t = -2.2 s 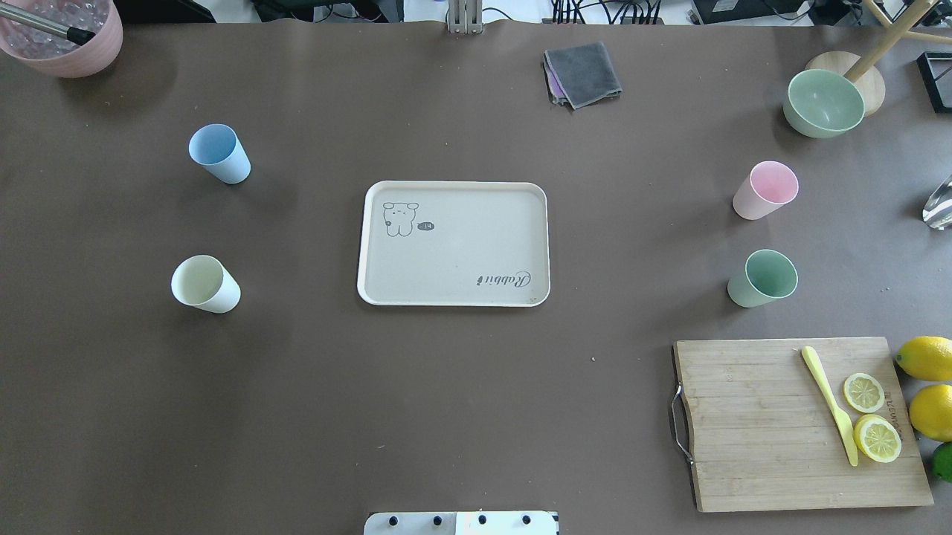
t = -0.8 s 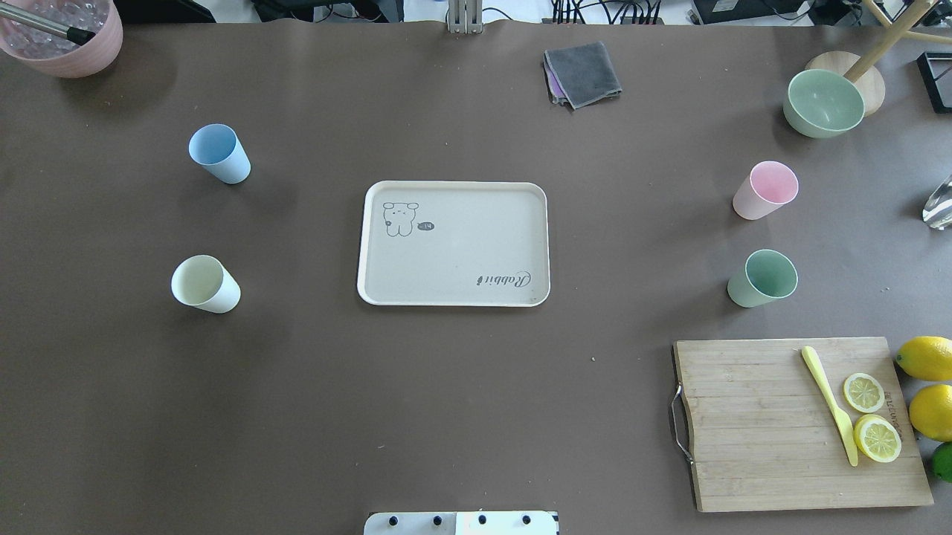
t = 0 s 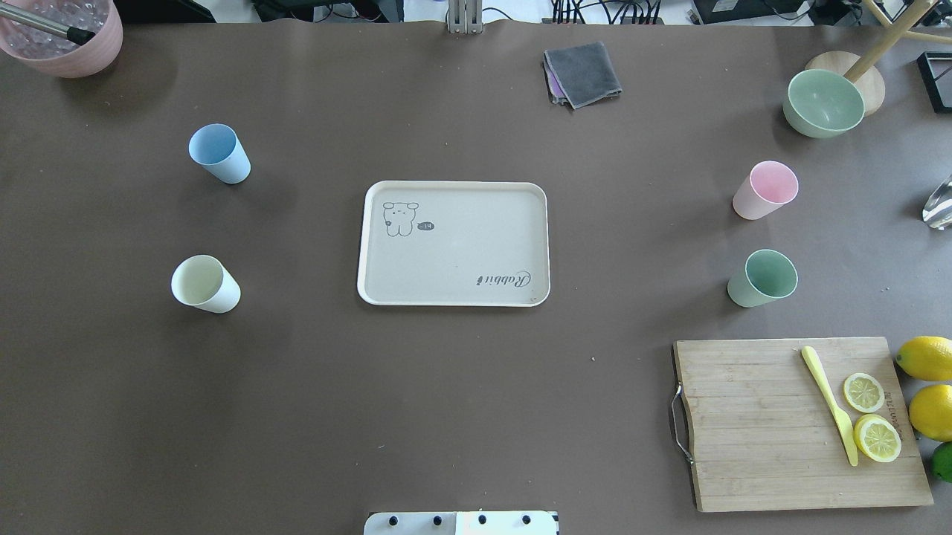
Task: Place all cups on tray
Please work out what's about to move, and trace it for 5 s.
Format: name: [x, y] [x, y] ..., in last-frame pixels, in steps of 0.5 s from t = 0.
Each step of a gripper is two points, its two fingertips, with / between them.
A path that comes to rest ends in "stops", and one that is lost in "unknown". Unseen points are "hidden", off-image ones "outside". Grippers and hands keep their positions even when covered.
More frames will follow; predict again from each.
cream cup: [205, 284] [205, 284] [205, 284] [205, 284] [205, 284] [206, 284] [220, 281] [306, 271] [385, 263] [394, 264] [400, 256]
robot's left gripper: outside outside [3, 170]/[53, 171] [106, 239]/[160, 243] [130, 262]/[179, 268] [160, 281]/[188, 286] [197, 275]/[198, 275] [290, 243]/[292, 243] [362, 256]/[364, 256] [371, 257]/[373, 257] [378, 250]/[382, 250]
robot's right gripper: outside outside outside [951, 149]/outside [947, 151]/outside [946, 151]/outside [947, 153]/outside [947, 156]/outside [941, 159]/outside [935, 161]/outside [932, 163]/outside

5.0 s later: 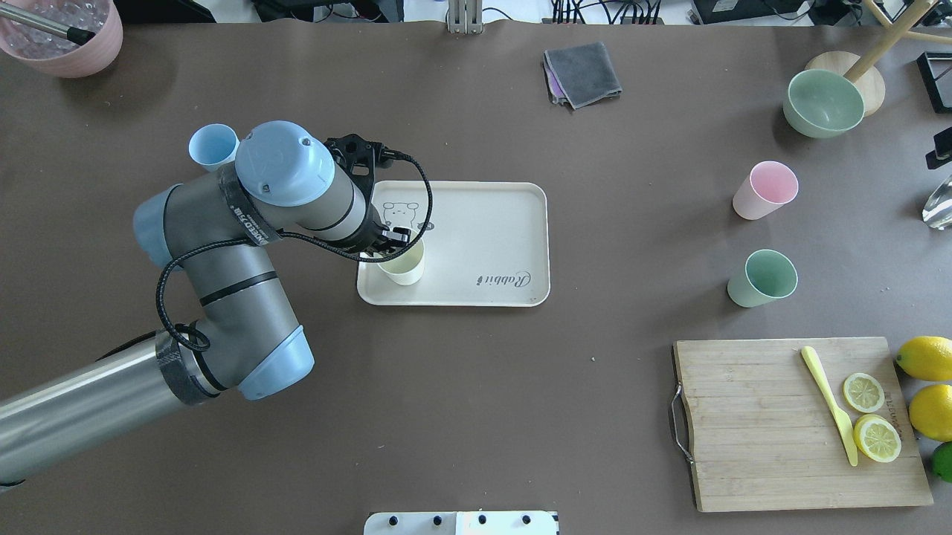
pink cup: [766, 190] [766, 190] [766, 190] [766, 190] [764, 189] [740, 179] [680, 152] [582, 170] [520, 184] stops
robot's left gripper: [376, 249]/[384, 250] [299, 188]/[353, 195] [128, 135]/[189, 155] [101, 131]/[162, 153] [104, 130]/[165, 151] [106, 130]/[167, 152] [108, 132]/[168, 153] [109, 133]/[169, 153] [109, 133]/[171, 153] [110, 133]/[172, 152] [142, 144]/[199, 160]
robot's right gripper: [931, 163]/outside [913, 152]/outside [837, 159]/[896, 158] [792, 169]/[842, 169] [769, 184]/[807, 185] [771, 185]/[773, 185] [697, 158]/[698, 159] [572, 171]/[574, 172] [531, 191]/[542, 196] [544, 149]/[589, 169] [698, 148]/[762, 164]

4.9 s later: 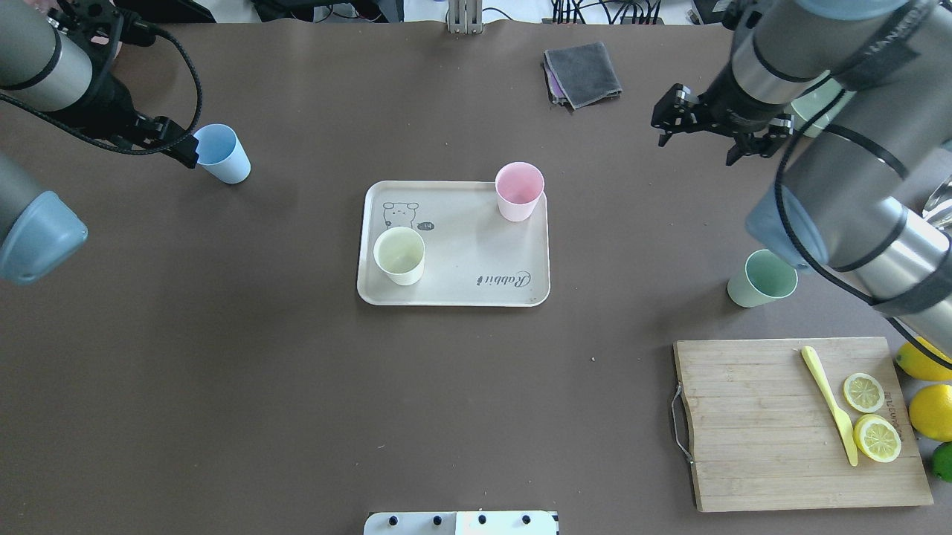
blue cup: [220, 153] [220, 153] [220, 153] [220, 153] [224, 150] [272, 146] [327, 160] [372, 186] [400, 202] stops
robot's left gripper: [133, 144]/[192, 160] [164, 127]/[218, 141] [159, 116]/[210, 128] [172, 131]/[219, 143] [194, 145]/[212, 150] [244, 128]/[245, 128] [348, 174]/[349, 174] [382, 195]/[384, 195] [371, 188]/[395, 190] [244, 125]/[301, 135] [142, 104]/[201, 123]
robot's right gripper: [665, 141]/[727, 159] [780, 162]/[848, 177] [831, 170]/[901, 180] [835, 171]/[905, 179] [835, 170]/[905, 178] [859, 176]/[930, 180] [914, 197]/outside [926, 205]/outside [926, 205]/outside [888, 218]/outside [810, 252]/[871, 252]

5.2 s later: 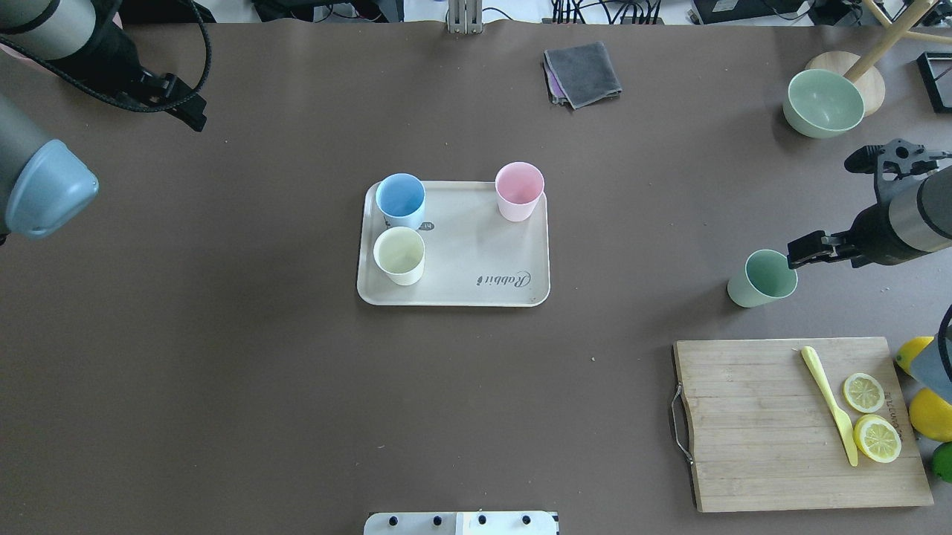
green cup: [763, 278] [763, 278] [701, 265] [634, 251] [559, 239] [499, 232] stops
robot's left gripper: [139, 105]/[199, 124] [141, 108]/[201, 127] [143, 109]/[203, 128] [145, 111]/[205, 130] [146, 113]/[205, 132] [150, 117]/[208, 136] [152, 120]/[210, 140] [83, 110]/[145, 128] outside outside outside
robot's right gripper: [793, 260]/[851, 259] [769, 277]/[823, 273] [778, 276]/[786, 275] [697, 244]/[699, 244] [579, 243]/[582, 244] [517, 233]/[519, 234] [507, 215]/[541, 227] [616, 150]/[679, 164] [887, 129]/outside outside outside

